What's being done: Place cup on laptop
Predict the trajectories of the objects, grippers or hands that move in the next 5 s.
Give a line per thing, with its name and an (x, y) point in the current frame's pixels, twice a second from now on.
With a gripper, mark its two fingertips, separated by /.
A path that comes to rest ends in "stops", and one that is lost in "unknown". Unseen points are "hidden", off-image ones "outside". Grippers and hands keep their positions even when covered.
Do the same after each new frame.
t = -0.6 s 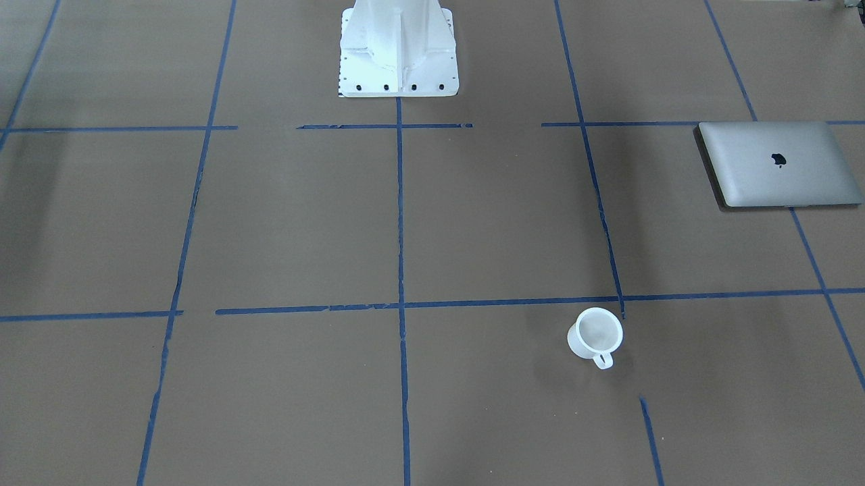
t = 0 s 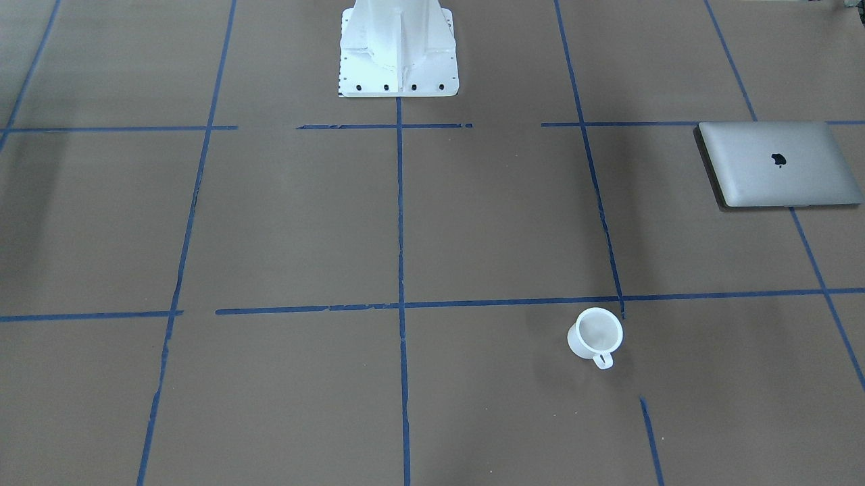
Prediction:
white cup: (595, 335) (595, 335) (595, 335) (595, 335) (595, 335) (597, 335) (610, 332) (623, 330) (688, 290) (786, 218) (798, 189)
robot's left gripper: outside outside/(836, 223) (791, 315)/(737, 306) (689, 346)/(636, 347) (631, 353)/(582, 362) (624, 351)/(580, 360) (602, 351)/(586, 354) (609, 356)/(601, 358) (702, 333)/(693, 334) (792, 251)/(783, 251) (814, 176)/(806, 175)

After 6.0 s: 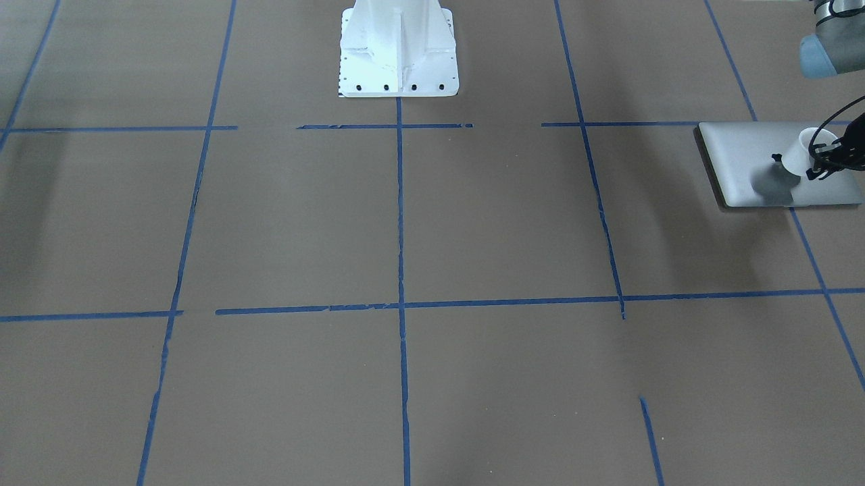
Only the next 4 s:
robot's left gripper: (816, 177)/(808, 177) (802, 176)/(795, 176) (805, 175)/(787, 174) (827, 172)/(784, 169) outside outside stops

